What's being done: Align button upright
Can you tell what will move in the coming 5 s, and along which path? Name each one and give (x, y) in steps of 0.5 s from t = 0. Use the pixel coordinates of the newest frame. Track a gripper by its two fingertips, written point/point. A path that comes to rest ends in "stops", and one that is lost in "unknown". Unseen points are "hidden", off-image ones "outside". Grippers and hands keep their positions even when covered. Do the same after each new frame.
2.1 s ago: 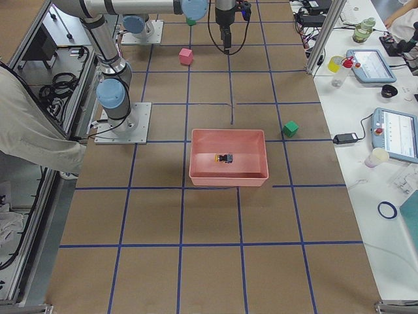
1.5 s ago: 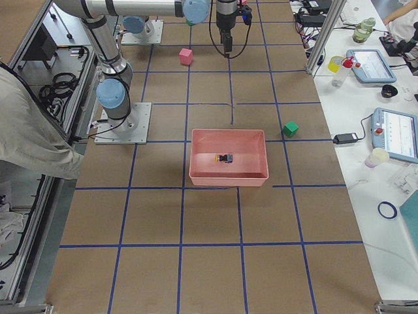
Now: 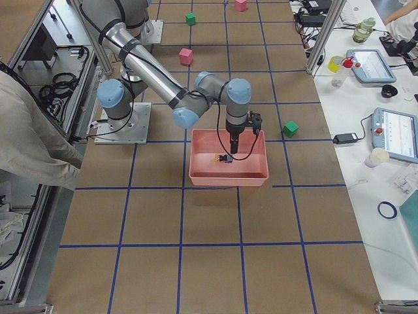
yellow-capped black push button: (224, 158) (224, 158) (224, 158) (224, 158) (224, 158) (224, 158) (226, 158) (233, 142) (243, 118) (240, 79) (231, 64)
robot's right gripper: (233, 139)/(232, 156) (231, 145)/(231, 162) (230, 147)/(232, 164) (230, 148)/(231, 164) (229, 150)/(231, 166) (228, 151)/(230, 166) (229, 156)/(230, 163) (236, 148)/(237, 155) (249, 113)/(250, 120) (244, 72)/(245, 78) (234, 59)/(234, 64)

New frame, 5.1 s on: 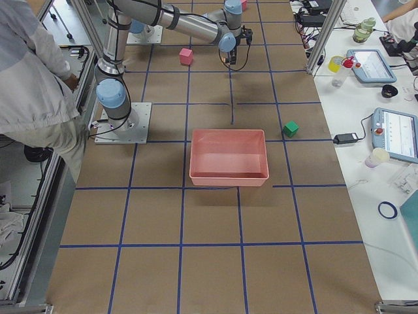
yellow-capped black push button: (229, 61) (226, 66) (225, 69) stops
robot's left gripper: outside outside outside outside outside outside (218, 7)/(220, 16) (213, 33)/(214, 40) (211, 44)/(212, 52) (215, 53)/(214, 61) (219, 58)/(218, 66)
robot's right gripper: (233, 59)/(233, 64) (231, 63)/(231, 68) (229, 66)/(229, 71) (228, 62)/(230, 71) (231, 56)/(233, 68) (225, 38)/(227, 51) (225, 29)/(227, 42) (225, 33)/(227, 46) stops

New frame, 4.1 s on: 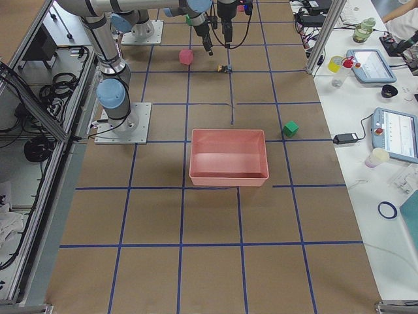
yellow-capped black push button: (225, 69) (225, 69) (225, 69) (225, 69) (225, 69) (229, 66) (231, 60) (229, 58) (225, 58) (221, 59) (219, 62)
robot's left gripper: (212, 46)/(212, 54) (216, 54)/(215, 62) (219, 59)/(218, 67) (221, 64)/(220, 72) (223, 68)/(223, 72) (226, 66)/(227, 69) (227, 63)/(230, 64) (227, 57)/(232, 57) (223, 58)/(229, 58) (218, 61)/(224, 61) (216, 63)/(221, 63)

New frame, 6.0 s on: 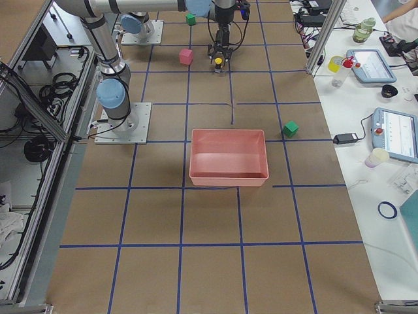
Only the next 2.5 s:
robot's left gripper: (212, 64)/(224, 66) (213, 60)/(227, 62) (224, 43)/(238, 46) (233, 13)/(243, 18) outside/(237, 1) outside

